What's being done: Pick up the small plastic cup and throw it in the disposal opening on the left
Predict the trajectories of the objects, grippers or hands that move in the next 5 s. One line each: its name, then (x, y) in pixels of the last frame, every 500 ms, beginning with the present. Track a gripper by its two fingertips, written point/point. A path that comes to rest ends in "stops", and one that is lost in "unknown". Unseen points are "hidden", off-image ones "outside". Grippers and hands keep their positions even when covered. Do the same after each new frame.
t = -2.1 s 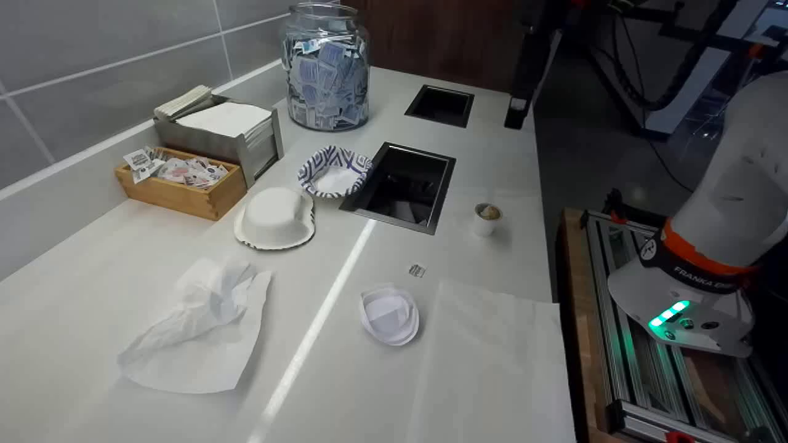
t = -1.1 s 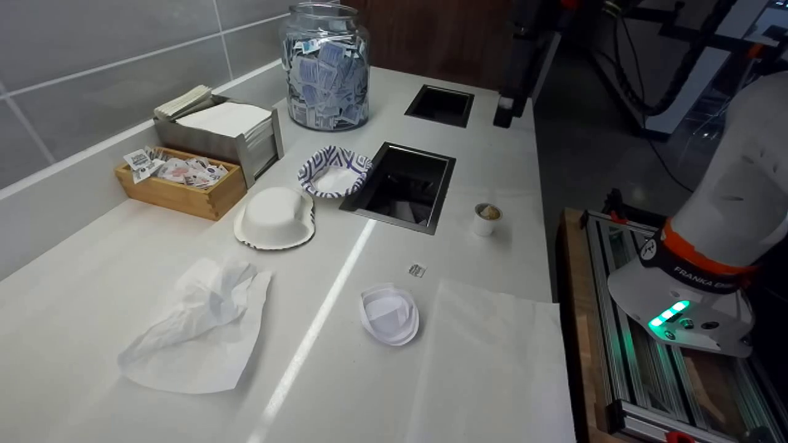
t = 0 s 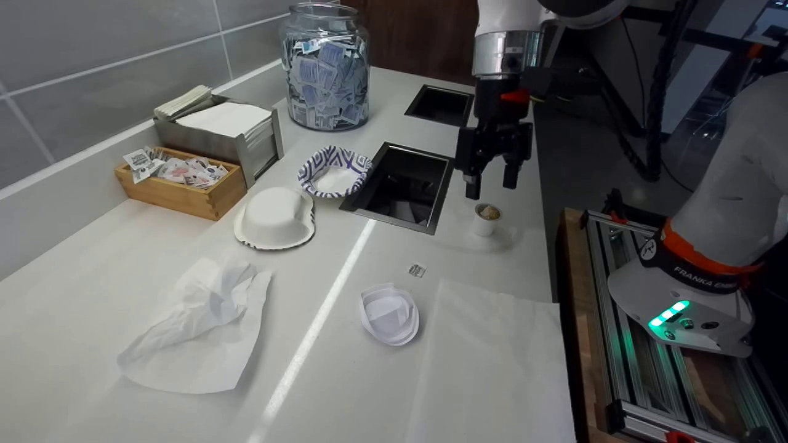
gripper: (507, 188)/(474, 198) (520, 196)/(486, 211) (518, 193)/(485, 212) (493, 195)/(460, 210) (484, 204)/(450, 216) (491, 209)/(456, 220) (504, 213)/(469, 225) (505, 214)/(470, 227) (502, 215)/(468, 228) (498, 216)/(467, 228) (492, 214)/(460, 225)

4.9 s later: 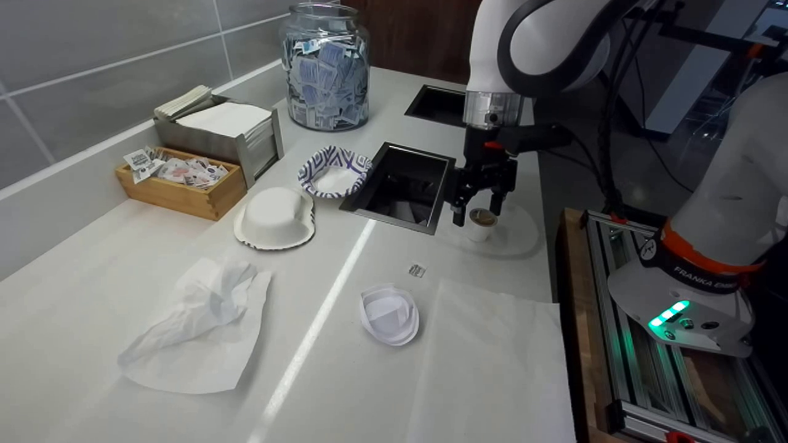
small white plastic cup: (481, 225) (481, 225) (482, 225) (484, 224) (486, 221) (487, 215) (488, 213) (492, 216) stops
gripper: (493, 215)/(460, 225) (492, 214)/(460, 225) (499, 217)/(465, 228) (504, 220)/(469, 231) (493, 226)/(475, 231) (486, 228)/(481, 230) (487, 227)/(478, 230) (496, 217)/(465, 226) (499, 210)/(460, 221) (497, 198)/(458, 210) (519, 195)/(480, 209)

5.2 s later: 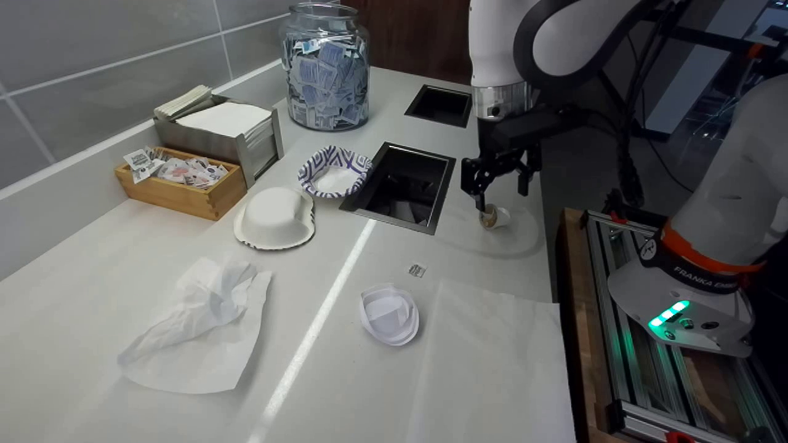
small white plastic cup: (495, 217) (495, 217) (495, 217) (495, 217) (494, 217) (491, 218) (490, 215) (471, 182) (452, 150) (431, 140) hidden
gripper: (520, 194)/(482, 209) (509, 194)/(471, 207) (510, 200)/(473, 213) (512, 206)/(475, 221) (512, 215)/(476, 229) (500, 222)/(480, 230) (495, 223)/(483, 228) (476, 204)/(476, 204) (448, 170)/(448, 170) (436, 152)/(418, 156) (437, 143)/(400, 154)

